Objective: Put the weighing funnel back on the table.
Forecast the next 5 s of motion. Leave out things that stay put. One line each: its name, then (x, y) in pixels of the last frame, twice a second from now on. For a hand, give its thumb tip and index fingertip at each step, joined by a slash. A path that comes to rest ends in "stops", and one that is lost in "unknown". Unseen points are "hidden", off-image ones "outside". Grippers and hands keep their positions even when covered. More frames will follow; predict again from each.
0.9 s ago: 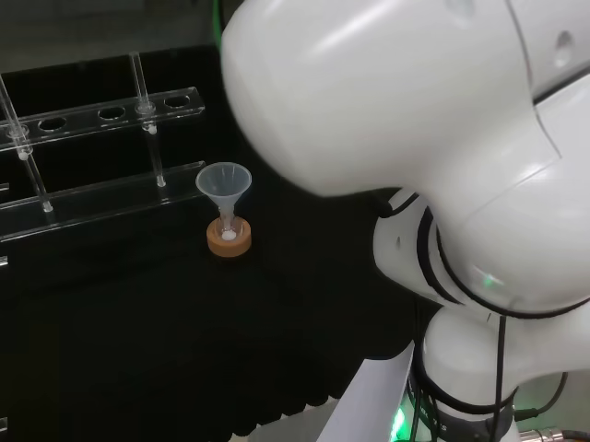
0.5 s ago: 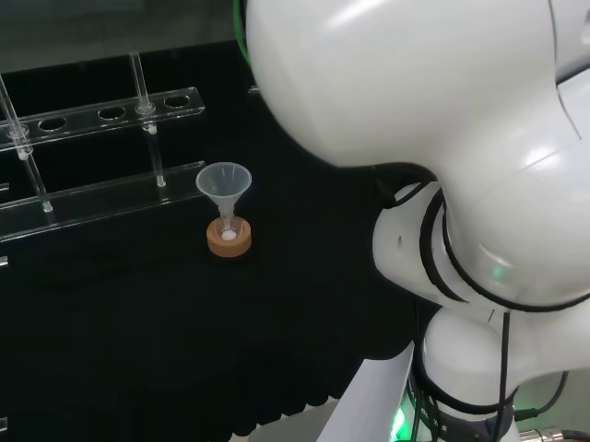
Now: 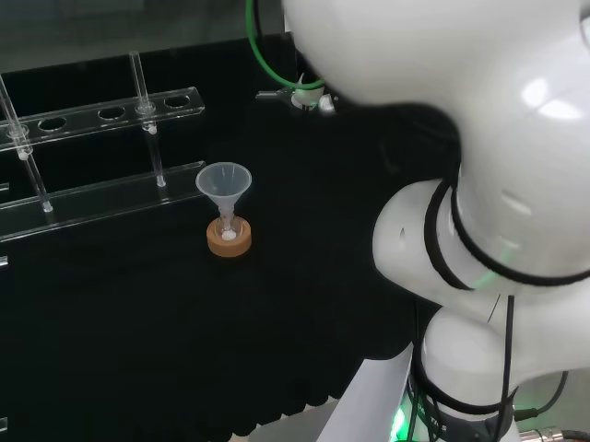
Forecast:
clear glass weighing funnel: (283, 96) (295, 92) (298, 94) (294, 109) (295, 124) (291, 137) (280, 147) (275, 151) (266, 154) stops
five-fingered robot hand: (301, 104)/(304, 90) (312, 101)/(314, 87) (314, 102)/(316, 88) (308, 115)/(311, 102) (307, 130)/(308, 117) (301, 143)/(302, 130) (289, 152)/(290, 139) (285, 156)/(285, 143) (277, 158)/(277, 146) stops

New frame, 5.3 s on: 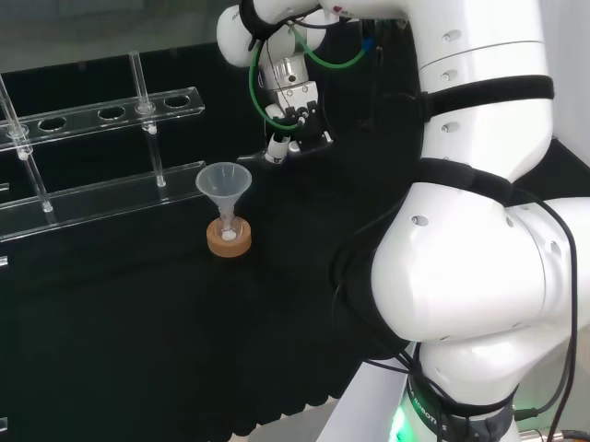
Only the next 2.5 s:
five-fingered robot hand: (273, 161)/(273, 149) (270, 163)/(270, 150) (267, 164)/(267, 151) (264, 160)/(261, 145) (262, 149)/(257, 131) (263, 137)/(256, 115)

